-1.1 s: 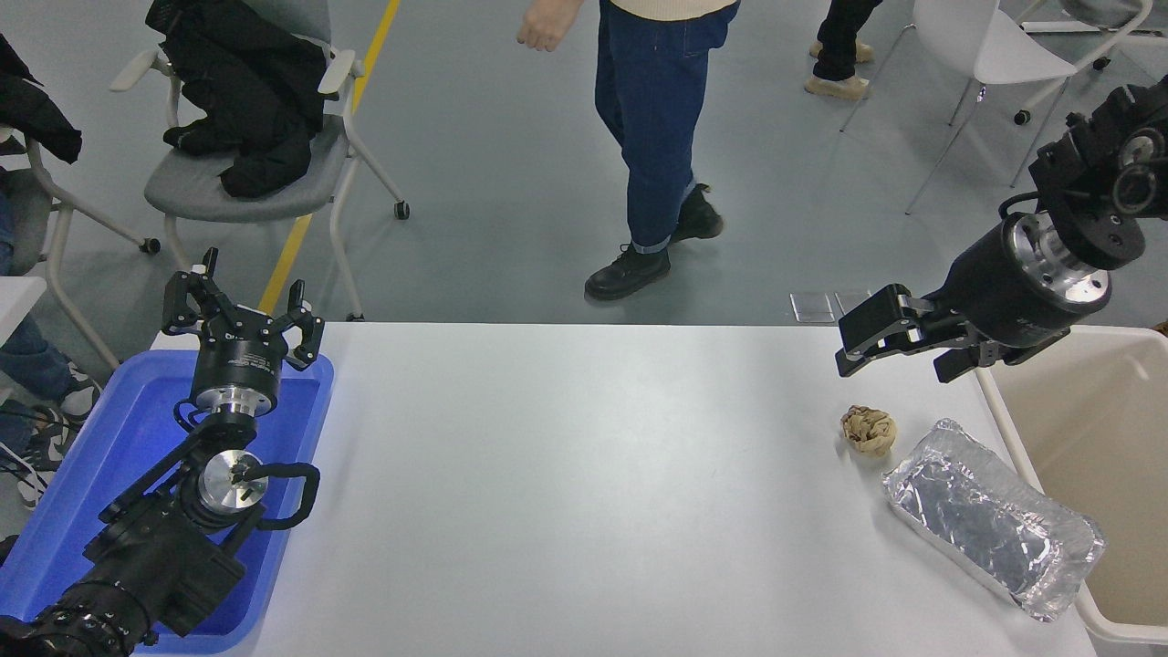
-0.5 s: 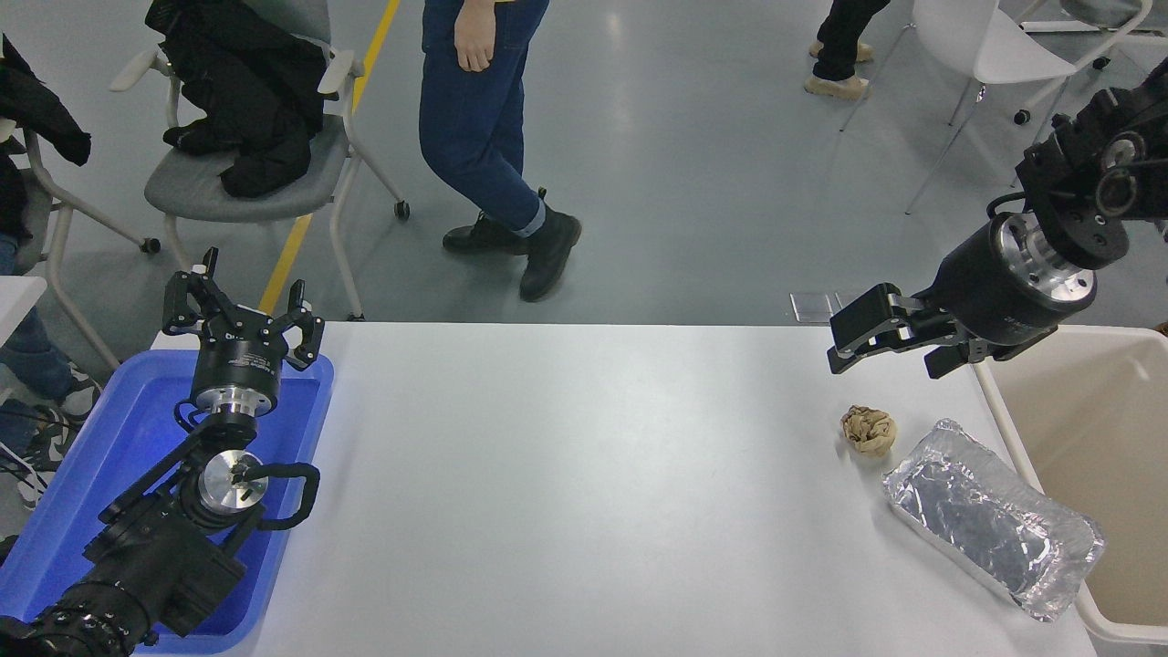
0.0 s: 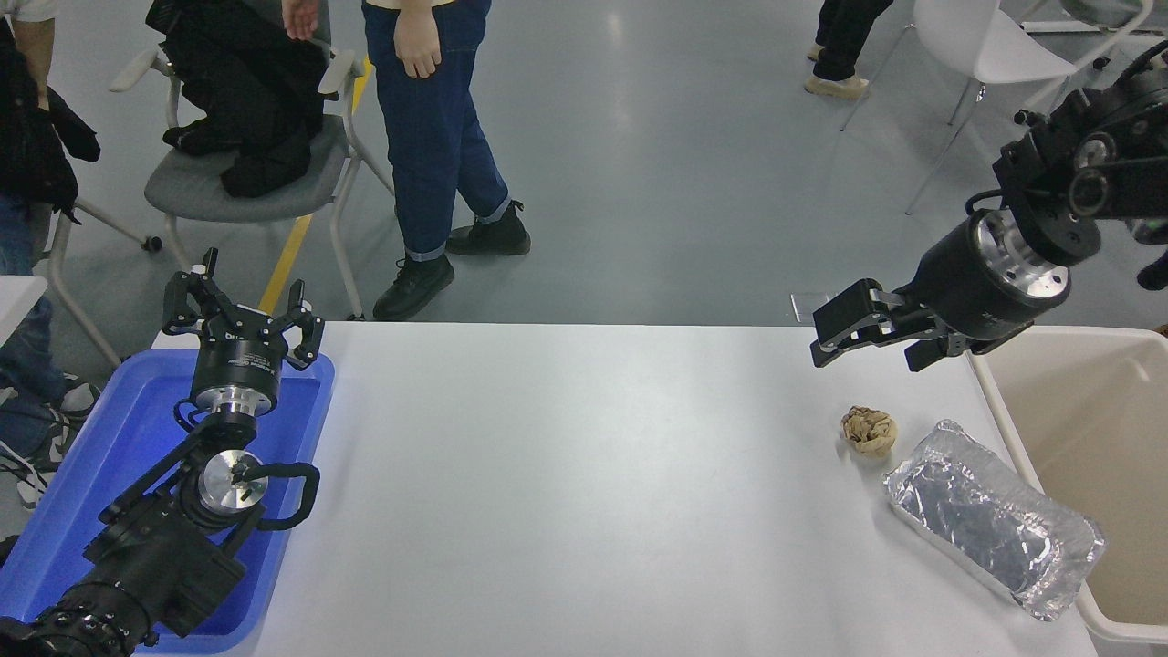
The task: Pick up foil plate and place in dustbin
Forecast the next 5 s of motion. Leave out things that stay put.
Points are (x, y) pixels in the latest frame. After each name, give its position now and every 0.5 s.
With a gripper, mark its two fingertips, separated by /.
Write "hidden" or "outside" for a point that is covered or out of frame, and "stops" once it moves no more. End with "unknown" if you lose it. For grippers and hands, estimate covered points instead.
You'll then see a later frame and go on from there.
aluminum foil tray: (991, 518) (991, 518) (991, 518) (991, 518) (991, 518) (991, 518) (988, 519) (985, 515) (1026, 448) (1052, 356) (1090, 326)
robot's right gripper: (822, 355)/(910, 359) (910, 379)/(996, 391) (976, 418)/(1061, 437) (1056, 500)/(1148, 527) (1070, 536)/(1163, 577) (1050, 547)/(1137, 589) (1056, 577)/(1056, 577) (1057, 567)/(1057, 567) (1136, 497)/(1136, 497) outside outside

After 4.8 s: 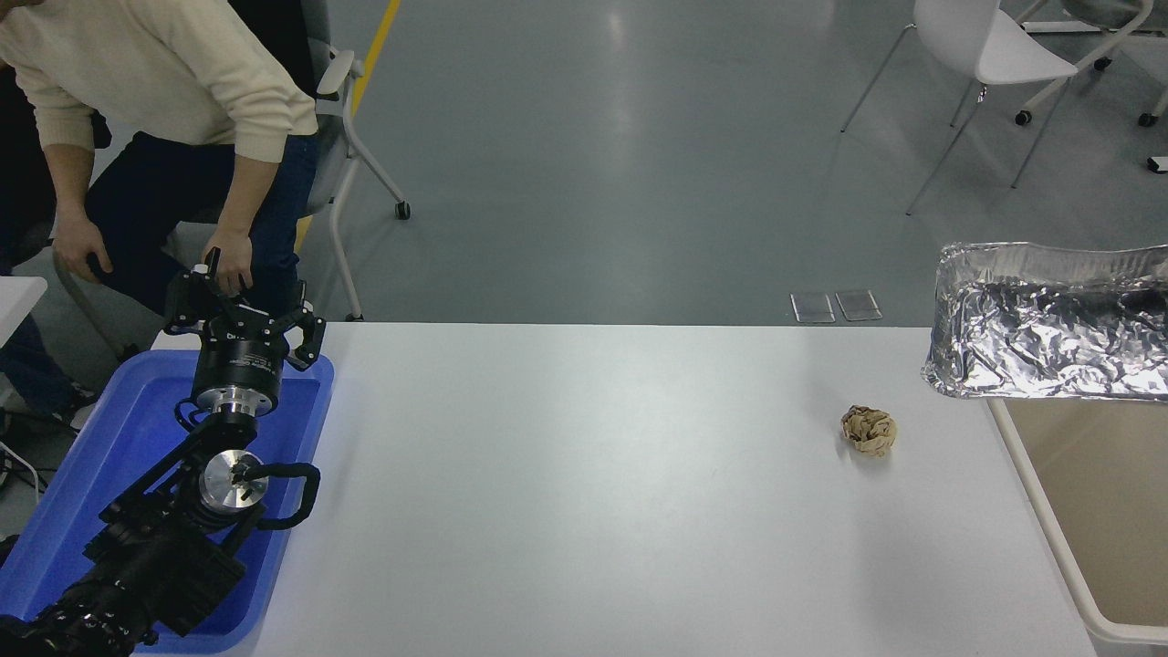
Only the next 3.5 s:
aluminum foil tray: (1062, 323) (1136, 331) (1156, 370) (1135, 429) hidden hidden hidden hidden
robot's right gripper: outside outside outside outside outside (1056, 394)/(1123, 445) (951, 356)/(1036, 378) (818, 374)/(920, 374)

